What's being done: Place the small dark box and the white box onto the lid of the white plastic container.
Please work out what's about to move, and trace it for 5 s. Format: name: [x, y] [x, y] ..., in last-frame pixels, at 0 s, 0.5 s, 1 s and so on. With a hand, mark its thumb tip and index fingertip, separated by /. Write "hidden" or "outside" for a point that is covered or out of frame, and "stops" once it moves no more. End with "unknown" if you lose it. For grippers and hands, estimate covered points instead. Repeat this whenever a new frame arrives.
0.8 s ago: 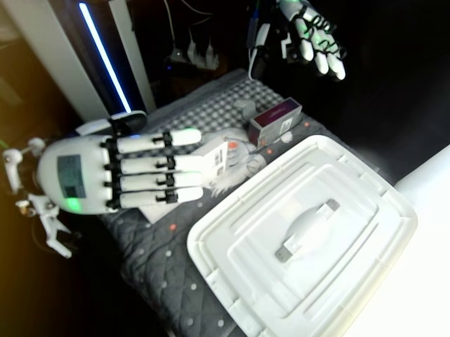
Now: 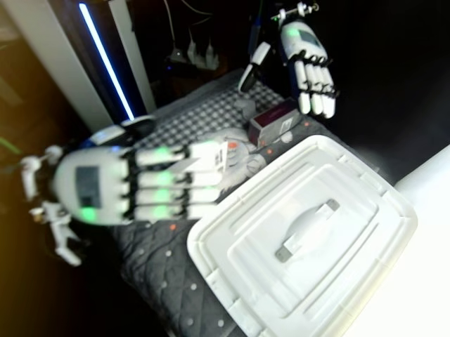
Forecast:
small dark purple box: [276, 122] [276, 122] [276, 122] [275, 120] [273, 117] [273, 108] [275, 97] [285, 91] [299, 102] [311, 133] [318, 152]
flat white box: [184, 180] [184, 180] [184, 180] [183, 179] [182, 177] [181, 172] [180, 166] [180, 166] [198, 184] [240, 224] [266, 247]
white plastic container with lid: [304, 237] [304, 237] [304, 237] [299, 230] [292, 220] [289, 214] [290, 213] [293, 215] [295, 218] stops
left robot hand: [154, 122]/[220, 147] [164, 135]/[223, 155] [174, 147]/[226, 163] [176, 154]/[219, 164] [172, 157]/[205, 160] [167, 155]/[198, 156] [162, 149]/[194, 151] [160, 147]/[193, 151] [170, 149]/[216, 150] [194, 149]/[275, 142] [208, 150]/[310, 138]
right robot hand: [242, 91]/[305, 112] [241, 100]/[300, 128] [241, 109]/[294, 144] [246, 111]/[289, 144] [256, 108]/[283, 135] [262, 99]/[281, 123] [266, 85]/[280, 111] [276, 77]/[291, 104] [286, 86]/[318, 113] [287, 115]/[356, 140] [288, 132]/[378, 157]

